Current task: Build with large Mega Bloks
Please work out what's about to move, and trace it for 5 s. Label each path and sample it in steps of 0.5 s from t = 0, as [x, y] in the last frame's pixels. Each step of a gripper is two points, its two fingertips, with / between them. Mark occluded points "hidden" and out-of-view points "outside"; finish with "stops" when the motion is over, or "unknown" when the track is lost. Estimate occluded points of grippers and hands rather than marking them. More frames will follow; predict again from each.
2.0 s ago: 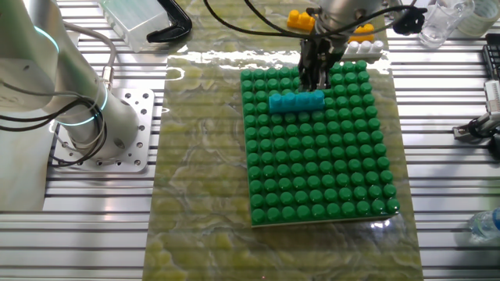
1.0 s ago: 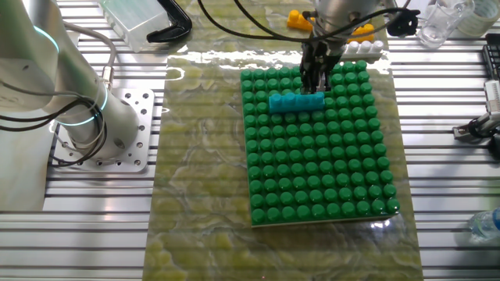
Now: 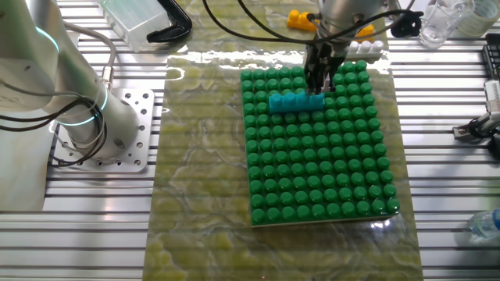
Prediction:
gripper: [309, 93]/[309, 93] [311, 95]/[311, 95] [311, 94]/[311, 94] [309, 86]/[309, 86] [313, 61]/[313, 61] [324, 40]/[324, 40] [327, 23]/[327, 23] [322, 10]/[323, 20] [319, 6]/[318, 18] [317, 6]/[316, 18] [317, 11]/[317, 23]

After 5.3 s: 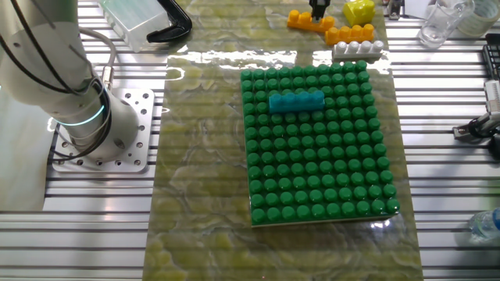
gripper: [315, 10]/[314, 21] [315, 15]/[314, 27] [314, 15]/[313, 26] [314, 17]/[313, 28] [314, 18]/[312, 29] [314, 19]/[312, 30] [313, 20]/[311, 31] [312, 21]/[311, 30] [313, 21]/[311, 29] [315, 21]/[314, 29] [316, 17]/[315, 26]

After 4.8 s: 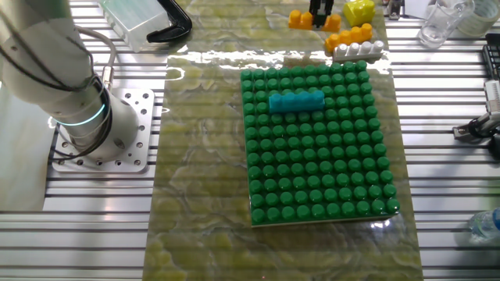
orange four-stud block: [314, 21] [309, 37] [304, 52] [298, 73] [300, 81] [300, 74] [301, 82] [301, 87] [300, 77] [299, 82] [299, 82]
gripper: [316, 20]/[315, 29] [313, 10]/[313, 20] [309, 30]/[310, 41] [301, 74]/[302, 84] [299, 81]/[301, 92] [300, 63]/[303, 74] [302, 77]/[304, 88] [301, 84]/[303, 95] [300, 74]/[302, 85] stops

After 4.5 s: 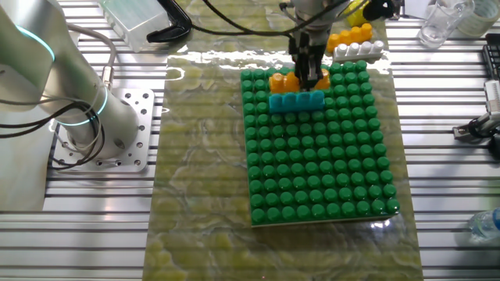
orange four-stud block: [299, 82] [299, 82] [298, 81] [299, 87] [298, 92] [297, 93] [297, 92] [297, 92] [297, 93] stops
gripper: [300, 79]/[303, 89] [300, 77]/[301, 87] [300, 78]/[301, 88] [300, 85]/[302, 95] [300, 87]/[302, 98] [298, 88]/[300, 98] [297, 86]/[299, 97] [297, 88]/[299, 98] [298, 89]/[299, 99] stops

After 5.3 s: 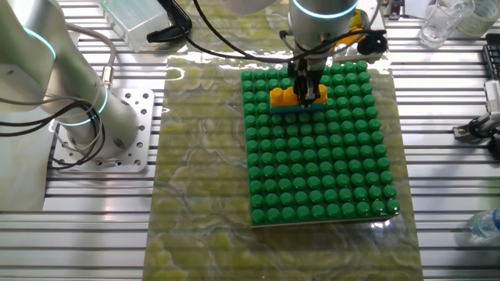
gripper: [299, 92]/[301, 103] [299, 94]/[300, 104] [299, 94]/[301, 104] [300, 94]/[301, 104] [299, 94]/[301, 104] [300, 83]/[306, 107] [299, 76]/[305, 101] [300, 78]/[306, 103] [300, 78]/[306, 103] [299, 78]/[305, 103] [292, 70]/[295, 88]

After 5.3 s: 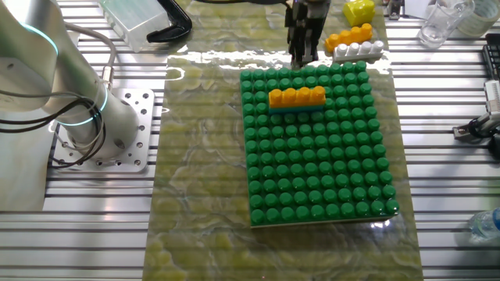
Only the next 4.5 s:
gripper: [294, 64]/[295, 73] [294, 73]/[294, 73] [291, 82]/[291, 82] [294, 85]/[294, 85] [291, 88]/[291, 88] stops

